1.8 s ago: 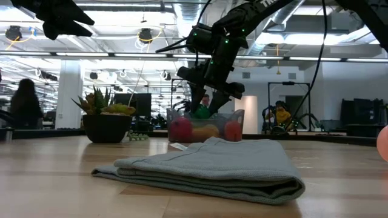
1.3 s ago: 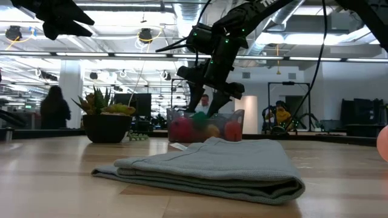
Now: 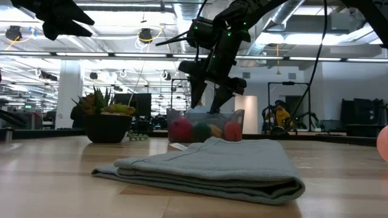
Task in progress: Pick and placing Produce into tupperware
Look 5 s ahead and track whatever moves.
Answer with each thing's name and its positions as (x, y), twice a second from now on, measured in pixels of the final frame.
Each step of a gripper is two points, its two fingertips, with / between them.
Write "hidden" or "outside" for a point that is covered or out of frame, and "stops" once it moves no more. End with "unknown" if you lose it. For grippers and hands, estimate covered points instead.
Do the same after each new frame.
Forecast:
robot's right gripper: (194, 107)/(212, 112) (203, 95)/(220, 101) (218, 68)/(234, 75) (248, 55)/(262, 61) (296, 42)/(312, 52) (354, 14)/(381, 38) outside outside outside (371, 132)/outside (375, 151)/outside

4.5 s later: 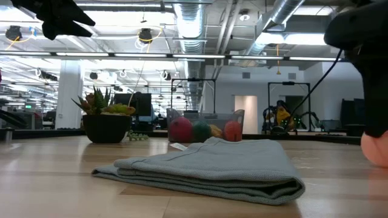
toy peach: (383, 144) (387, 144) (387, 144) (387, 143) (360, 117) (333, 91) (306, 65) (275, 62) (244, 59) (222, 61) (219, 65)
robot's right gripper: (371, 132)/outside (375, 151)/outside (387, 155)/outside (382, 153)/outside (352, 138)/outside (313, 109)/(345, 118) (287, 70)/(313, 81) (254, 60)/(275, 71) (223, 58)/(241, 68) (212, 62)/(228, 72) (208, 65)/(223, 75)

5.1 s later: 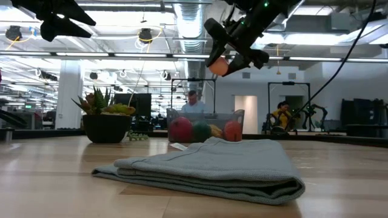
toy peach: (218, 65) (217, 66) (208, 91) (197, 107) (198, 110) (199, 111) (198, 111) (197, 111) (196, 113) (192, 117) (192, 118)
robot's right gripper: (208, 66)/(223, 75) (208, 66)/(223, 75) (197, 91)/(212, 100) (187, 110)/(202, 117) (186, 109)/(201, 116) (191, 112)/(207, 119) (189, 111)/(204, 117) (188, 110)/(203, 117) (185, 115)/(200, 122) (183, 113)/(199, 122) (182, 112)/(199, 122)

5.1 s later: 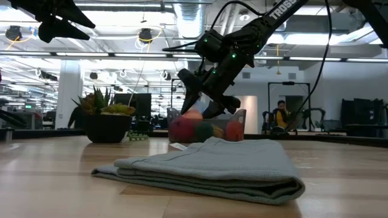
robot's left gripper: (90, 39)/(95, 29) (90, 39)/(95, 29) (90, 40)/(94, 30) (90, 40)/(94, 30) (89, 40)/(94, 30) (82, 50)/(88, 41) (82, 48)/(89, 40) (109, 13)/(108, 2) (108, 19)/(103, 6) (107, 15)/(101, 3) (104, 7)/outside
robot's right gripper: (182, 112)/(199, 122) (184, 105)/(201, 111) (193, 90)/(210, 95) (200, 67)/(214, 73) (207, 26)/(220, 39) (267, 9)/(275, 13) (322, 24)/(320, 38) outside/(330, 18) outside outside outside/(321, 18)

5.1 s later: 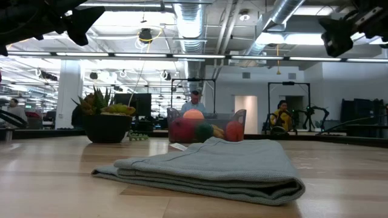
robot's left gripper: (104, 7)/outside (107, 26)/(104, 14) (103, 31)/(98, 19) (99, 18)/(89, 5) (101, 49)/(91, 36) (98, 52)/(85, 38) stops
robot's right gripper: outside/(320, 22) (323, 13)/(305, 34) (317, 38)/(301, 57) (312, 40)/(299, 57) (312, 48)/(299, 64) stops

